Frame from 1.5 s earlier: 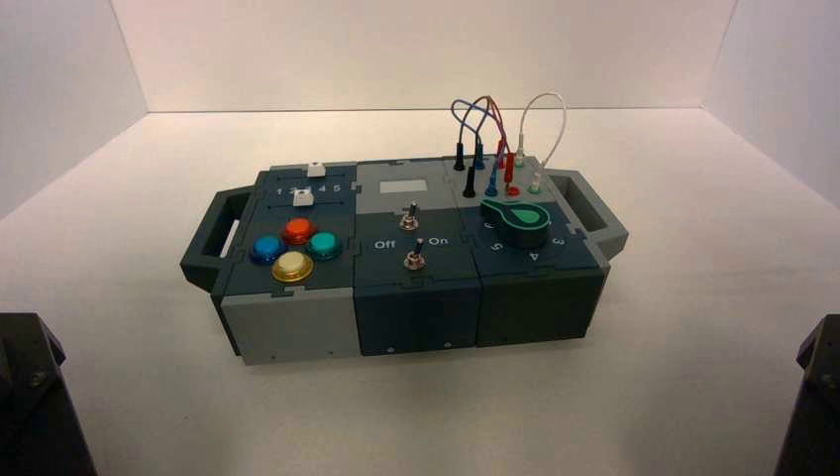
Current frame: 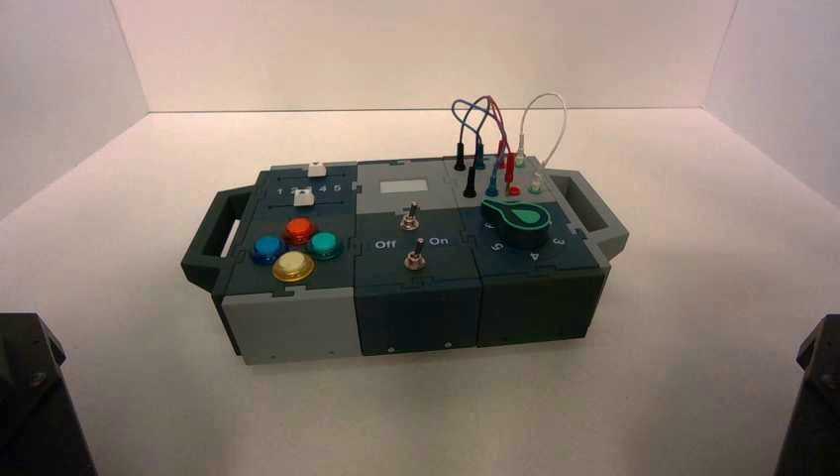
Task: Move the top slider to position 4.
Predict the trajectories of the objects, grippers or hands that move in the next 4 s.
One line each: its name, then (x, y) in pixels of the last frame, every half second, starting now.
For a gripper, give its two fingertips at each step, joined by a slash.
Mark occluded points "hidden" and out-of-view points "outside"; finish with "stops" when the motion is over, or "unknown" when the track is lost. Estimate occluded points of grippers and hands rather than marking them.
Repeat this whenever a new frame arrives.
robot's left gripper: outside (211, 40)/(211, 40) (243, 88)/(243, 88) (275, 127)/(275, 127) (293, 154)/(293, 154) (302, 162)/(302, 162) (309, 159)/(309, 159) (316, 163)/(316, 163) (297, 157)/(297, 157)
robot's right gripper: outside outside (543, 41)/(543, 41) (525, 45)/(525, 45) (513, 49)/(513, 49) stops

